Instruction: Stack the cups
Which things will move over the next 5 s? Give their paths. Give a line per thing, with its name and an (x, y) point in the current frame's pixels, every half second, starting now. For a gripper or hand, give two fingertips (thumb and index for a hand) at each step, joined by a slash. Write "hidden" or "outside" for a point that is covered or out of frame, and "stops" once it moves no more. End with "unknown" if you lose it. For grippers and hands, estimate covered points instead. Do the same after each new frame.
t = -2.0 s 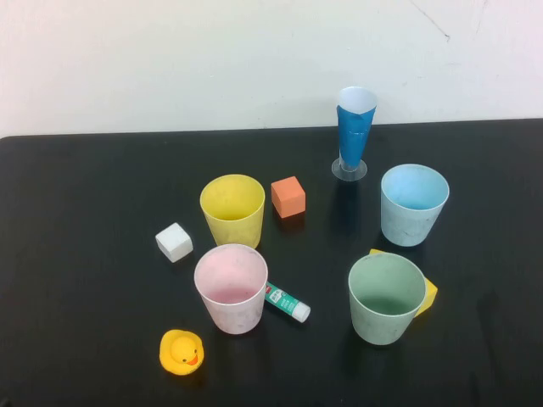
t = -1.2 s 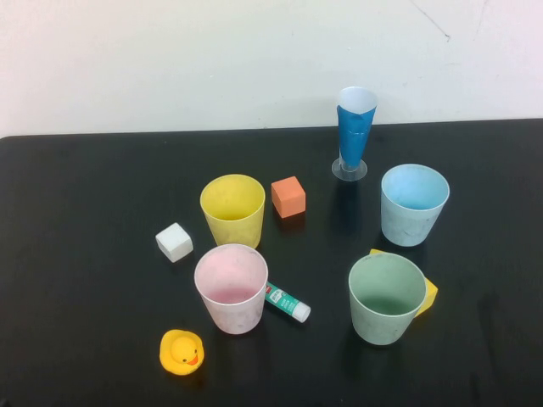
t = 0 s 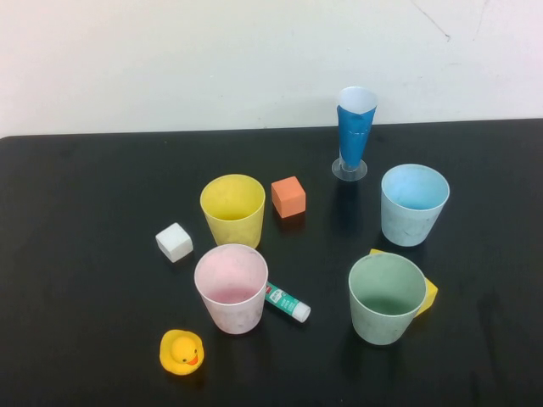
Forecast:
yellow cup: (233, 214) (233, 214) (233, 214) (233, 214) (233, 214) (232, 215) (218, 179) (221, 209) (229, 257) (230, 277) (230, 277)
robot's left gripper: outside outside (2, 282)/(2, 282) (157, 187)/(157, 187) (211, 169)/(231, 180) (209, 199)/(224, 208) (206, 160)/(207, 161) (203, 211)/(204, 212) (198, 220)/(211, 227) (158, 78)/(159, 79) (64, 207)/(64, 207)
robot's right gripper: outside outside outside outside outside outside outside outside outside outside (494, 167)/(496, 165)

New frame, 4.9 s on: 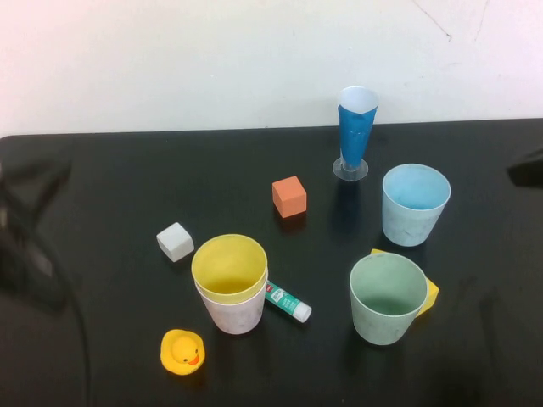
light blue cup: (413, 204) (413, 204) (414, 203) (419, 190) (410, 215) (384, 243) (351, 217) (319, 192) (266, 219) (225, 250) (229, 257)
green cup: (386, 298) (386, 298) (386, 298) (386, 298) (386, 298) (373, 283) (339, 246) (306, 209) (260, 229) (226, 260) (229, 267)
robot's left gripper: (70, 162)/(70, 162) (44, 276)/(44, 277) (36, 265)/(36, 265) (34, 262)/(34, 262) (34, 261)/(34, 261) (34, 261)/(34, 261) (34, 261)/(34, 261) (33, 261)/(34, 261) (29, 253)/(29, 253) stops
robot's right gripper: (511, 180)/(513, 178) (429, 180)/(442, 158) (417, 194)/(424, 180) (414, 146)/(414, 144) (391, 209)/(391, 207) (389, 230)/(390, 225) (383, 268)/(389, 240) (351, 234)/(352, 231) (234, 203)/(234, 197) (230, 225)/(231, 201) (286, 60)/(287, 57)

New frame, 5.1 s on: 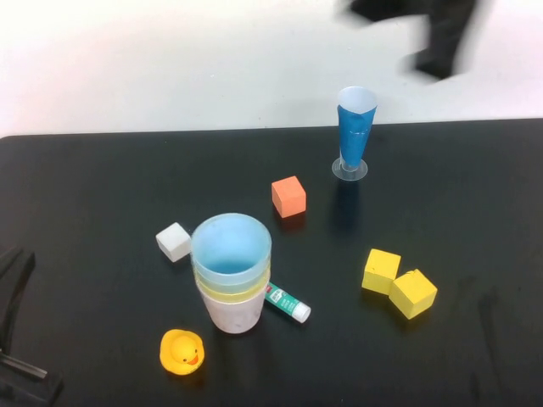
robot's left gripper: (30, 255)/(30, 255) (25, 250)/(25, 250) (25, 250)/(25, 250) (25, 250)/(25, 250) (15, 251)/(15, 251) outside outside stops
robot's right gripper: (354, 11)/(355, 10) outside outside outside outside outside outside outside outside outside outside

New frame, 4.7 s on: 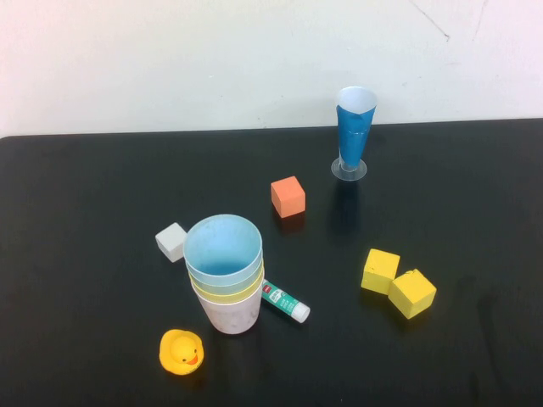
yellow cup: (227, 276) (227, 276) (227, 276) (227, 276) (227, 276) (227, 276) (227, 276) (226, 273) (232, 259) (241, 245) (242, 239)
pink cup: (229, 288) (229, 288) (229, 288) (229, 288) (229, 288) (229, 288) (229, 288) (228, 286) (233, 272) (242, 257) (243, 252)
light blue cup: (225, 259) (225, 259) (225, 259) (225, 259) (225, 259) (225, 259) (225, 259) (224, 255) (219, 216) (236, 230) (270, 327)
green cup: (226, 268) (226, 268) (226, 268) (226, 268) (226, 268) (226, 268) (226, 268) (225, 265) (231, 251) (240, 237) (243, 227)
green and white glue stick: (281, 298) (281, 298) (281, 298) (281, 298) (281, 298) (281, 298) (281, 298) (281, 298) hidden (309, 286) (317, 284)
human hand: outside outside outside outside outside outside outside outside (217, 243)/(221, 221) (221, 232)/(230, 211) (237, 265)/(247, 245)

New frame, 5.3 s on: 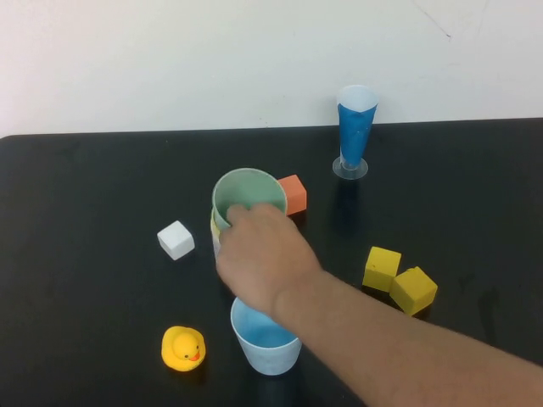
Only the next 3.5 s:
yellow cup: (246, 232) hidden hidden hidden (268, 188) (297, 182) (372, 244) (408, 279)
pink cup: (247, 246) (260, 240) (273, 234) (281, 224) (268, 201) (253, 206) (248, 208) (247, 209)
green cup: (249, 212) (311, 211) (373, 210) (423, 209) stops
orange cube: (288, 197) (284, 193) (279, 190) (275, 187) hidden (273, 185) stops
human hand: (223, 237)/(232, 214) (247, 246)/(240, 214) (272, 254)/(247, 214) (284, 256)/(245, 211) (251, 235)/(200, 200) (269, 217)/(249, 196) (335, 260)/(363, 244) (402, 297)/(440, 277)

